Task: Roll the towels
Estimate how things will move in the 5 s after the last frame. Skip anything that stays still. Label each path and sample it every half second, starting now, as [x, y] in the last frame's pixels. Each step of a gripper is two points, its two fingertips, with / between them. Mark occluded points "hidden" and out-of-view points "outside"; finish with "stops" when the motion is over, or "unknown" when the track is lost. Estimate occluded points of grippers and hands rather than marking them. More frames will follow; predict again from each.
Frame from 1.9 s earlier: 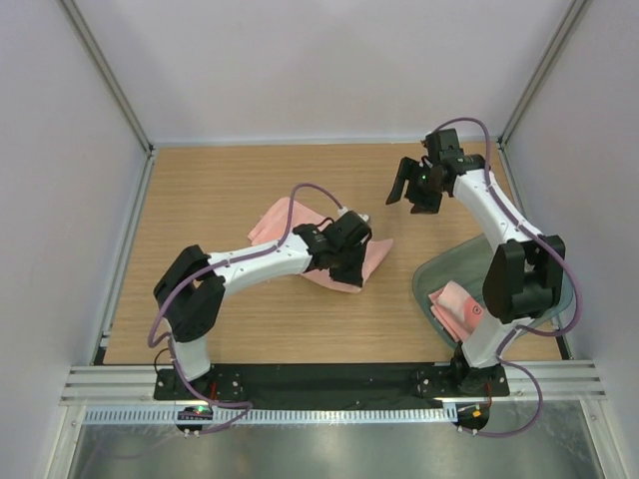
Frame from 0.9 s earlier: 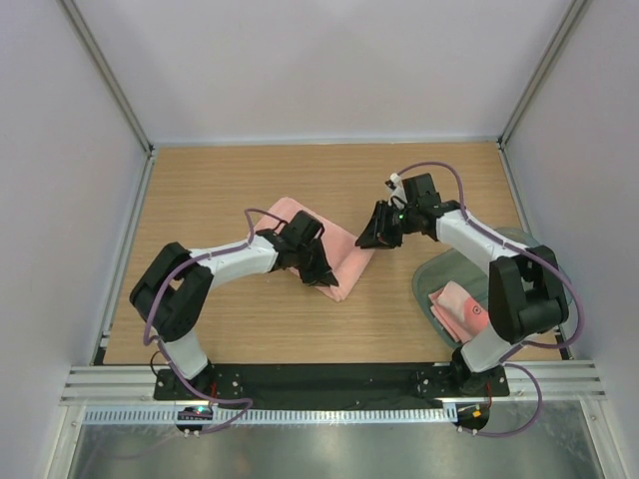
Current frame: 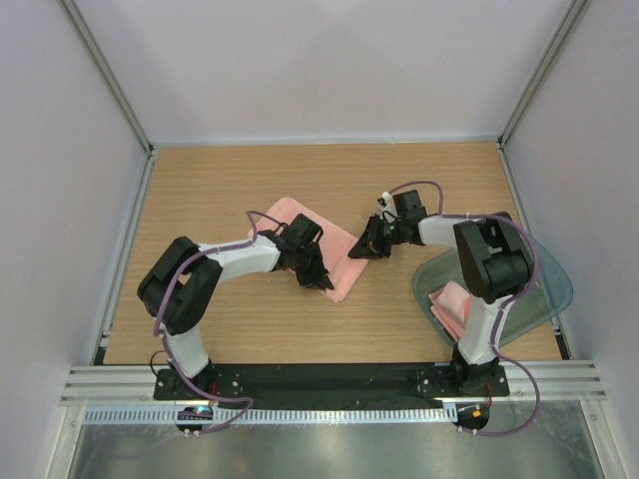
large pink towel: [310, 247] [311, 247] [311, 248] [309, 248] [308, 248] [306, 245] [306, 245] [306, 244] [308, 241] [314, 242] [323, 252]
robot's left gripper: [330, 287]/[330, 287] [333, 288]/[333, 288] [334, 289]/[336, 288] [335, 289]/[337, 288] [328, 289]/[335, 287] [294, 292]/[301, 291] [337, 277]/[355, 286] [337, 285]/[354, 296] [339, 278]/[347, 283] [347, 282]/[349, 283] [349, 295]/[350, 296]
robot's right gripper: [351, 255]/[352, 256] [380, 218]/[386, 222] [371, 253]/[389, 264] [352, 257]/[367, 267] [351, 263]/[356, 266] [352, 260]/[357, 263] [352, 259]/[357, 261] [352, 257]/[357, 259] [352, 252]/[357, 254] [354, 253]/[362, 256] [366, 248]/[380, 253]

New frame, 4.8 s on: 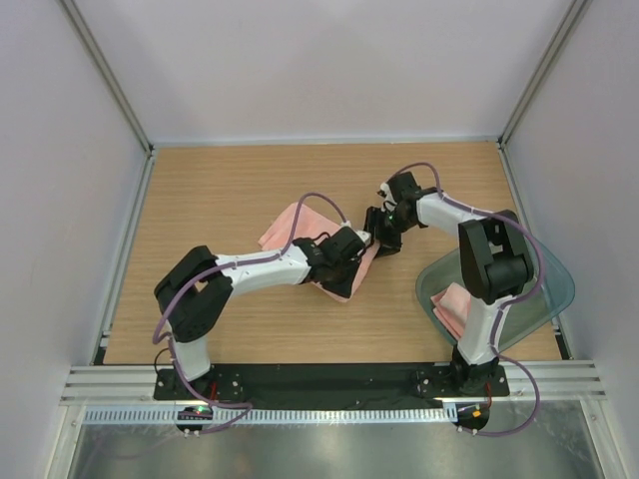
large pink towel: [319, 251] [329, 252] [326, 250] [320, 247] [312, 239] [310, 238] [310, 237] [312, 240] stops
robot's left gripper: [348, 294]/[349, 295] [350, 291]/[352, 291] [347, 285]/[349, 284] [336, 278]/[337, 277] [326, 273]/[328, 272] [324, 270]/[326, 269] [310, 267]/[322, 260] [311, 239]/[330, 244] [329, 264]/[348, 274] [327, 272]/[346, 282] [326, 265]/[341, 271]
robot's right gripper: [359, 252]/[373, 256] [381, 239]/[392, 242] [388, 240]/[398, 243] [365, 232]/[383, 240] [346, 249]/[363, 260] [337, 239]/[349, 247] [340, 242]/[346, 245] [341, 246]/[348, 248] stops

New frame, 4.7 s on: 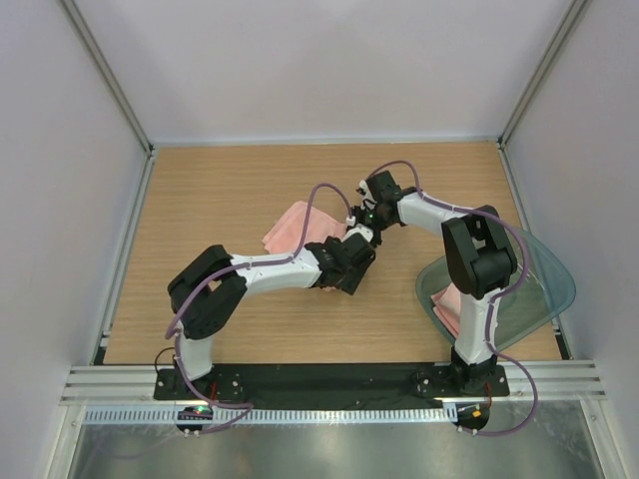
large pink towel: [312, 244] [315, 240] [327, 251] [339, 266] [340, 276] [327, 264] [313, 251] [309, 246] stops
robot's left gripper: [325, 270]/[348, 282] [330, 266]/[337, 269] [339, 279]/[347, 280] [349, 289]/[356, 290] [345, 300]/[352, 298] [332, 283]/[337, 279] [316, 269]/[320, 264] [317, 268]/[320, 263] [317, 265]/[320, 260] [295, 260]/[307, 253] [308, 255]/[324, 257]
robot's right gripper: [342, 252]/[349, 254] [345, 250]/[352, 251] [351, 257]/[365, 261] [363, 260]/[382, 264] [388, 231]/[412, 234] [372, 231]/[394, 237] [342, 241]/[361, 249] [331, 242]/[348, 250] [329, 242]/[334, 244] [325, 240]/[331, 242] [321, 240]/[329, 241]

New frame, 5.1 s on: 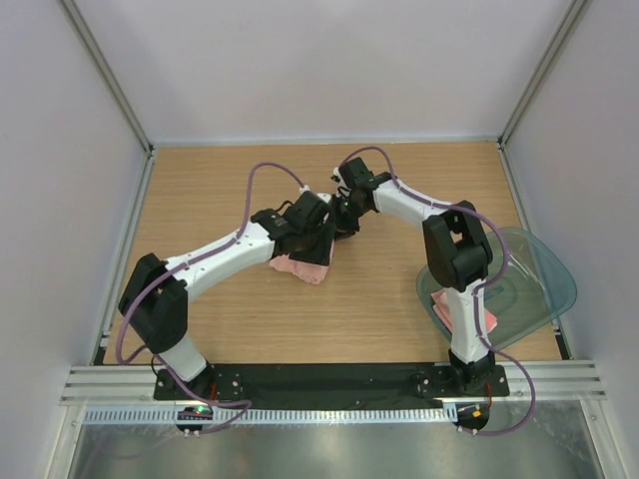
large pink towel: [306, 245] [306, 245] [307, 244] [312, 242] [316, 248] [318, 258] [303, 254] [296, 248] [291, 244] [288, 243] [294, 245]
robot's left gripper: [311, 258]/[328, 261] [308, 265]/[330, 269] [300, 262]/[328, 268] [308, 260]/[318, 263] [317, 266]/[326, 266] [319, 278]/[324, 272] [297, 273]/[299, 267] [292, 269]/[294, 264] [288, 265]/[289, 260] [287, 265]/[288, 260] [283, 274]/[290, 260]
robot's right gripper: [321, 241]/[328, 242] [321, 242]/[328, 243] [321, 241]/[328, 242] [321, 237]/[340, 240] [350, 209]/[374, 217] [350, 234]/[374, 242] [324, 252]/[343, 260] [302, 252]/[323, 258] [287, 246]/[306, 251] [282, 249]/[290, 252] [289, 250]/[295, 252]

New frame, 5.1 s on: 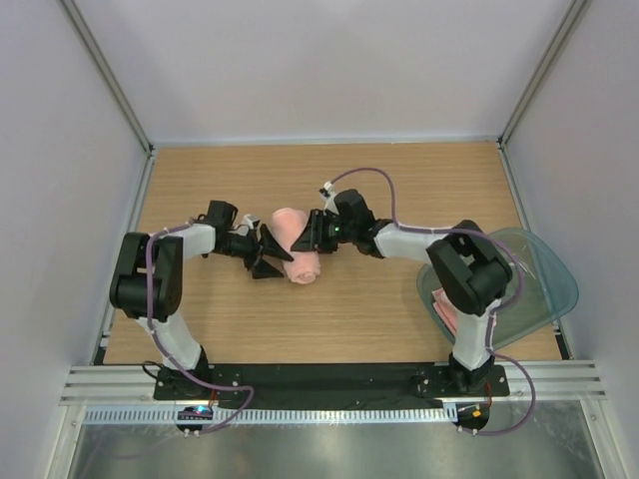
large pink towel: [296, 245] [414, 184] [447, 188] [450, 192] [426, 201] [401, 224] [396, 257] stops
translucent green plastic bin: [497, 289] [497, 289] [498, 289] [506, 293] [463, 280] [409, 257] [401, 257] stops
small pink patterned towel: [463, 309] [463, 309] [463, 309] [465, 315] [422, 299] [369, 275] [361, 275] stops
robot's left gripper: [284, 274]/[292, 260] [331, 276]/[347, 270] [397, 289]/[417, 286] [433, 291]/[434, 290] [389, 266]/[390, 266] [343, 244]/[344, 244] [334, 246]/[335, 246] [331, 246]/[333, 246] [331, 245]/[333, 245] [325, 247]/[336, 246] [312, 245]/[338, 243]
robot's right gripper: [294, 247]/[301, 249] [411, 184]/[419, 188] [442, 193]/[451, 199] [442, 198]/[450, 204] [420, 204]/[427, 210] [397, 224]/[403, 229] [393, 258]/[399, 262] [385, 262]/[401, 269] [394, 255]/[426, 263] [400, 243]/[433, 251] [400, 231]/[434, 239]

